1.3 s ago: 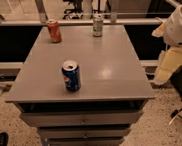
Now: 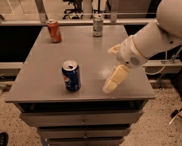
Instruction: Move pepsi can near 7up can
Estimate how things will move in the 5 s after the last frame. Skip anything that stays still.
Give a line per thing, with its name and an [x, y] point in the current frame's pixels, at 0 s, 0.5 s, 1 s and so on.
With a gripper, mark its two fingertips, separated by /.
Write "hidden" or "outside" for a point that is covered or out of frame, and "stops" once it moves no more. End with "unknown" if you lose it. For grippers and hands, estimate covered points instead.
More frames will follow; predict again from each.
blue pepsi can: [71, 76] [71, 76] [71, 76] [71, 76] [75, 72] [80, 63] [81, 61] [93, 51] [106, 38] [108, 32] [111, 27]
robot gripper: [106, 91]/[108, 52] [85, 93]/[91, 55] [71, 93]/[78, 58] [63, 89]/[70, 63] [66, 80]/[73, 61] [71, 69]/[77, 53] [73, 66]/[78, 50] [85, 56]/[91, 40] [97, 41]/[105, 28] [100, 35]/[108, 23] [103, 29]/[110, 18]

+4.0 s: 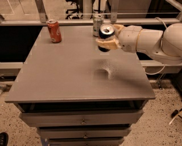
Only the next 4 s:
blue pepsi can: [106, 38] [108, 32] [111, 27] [112, 24] [112, 25] [111, 26] [111, 27] [111, 28] [110, 29]
robot gripper: [97, 41]/[105, 28] [100, 35]/[108, 23] [103, 29]/[110, 18] [105, 25]/[112, 16] [105, 25]/[112, 17] [105, 26]/[112, 19] [105, 28]/[111, 21] [102, 31]/[113, 19] [99, 33]/[115, 18]

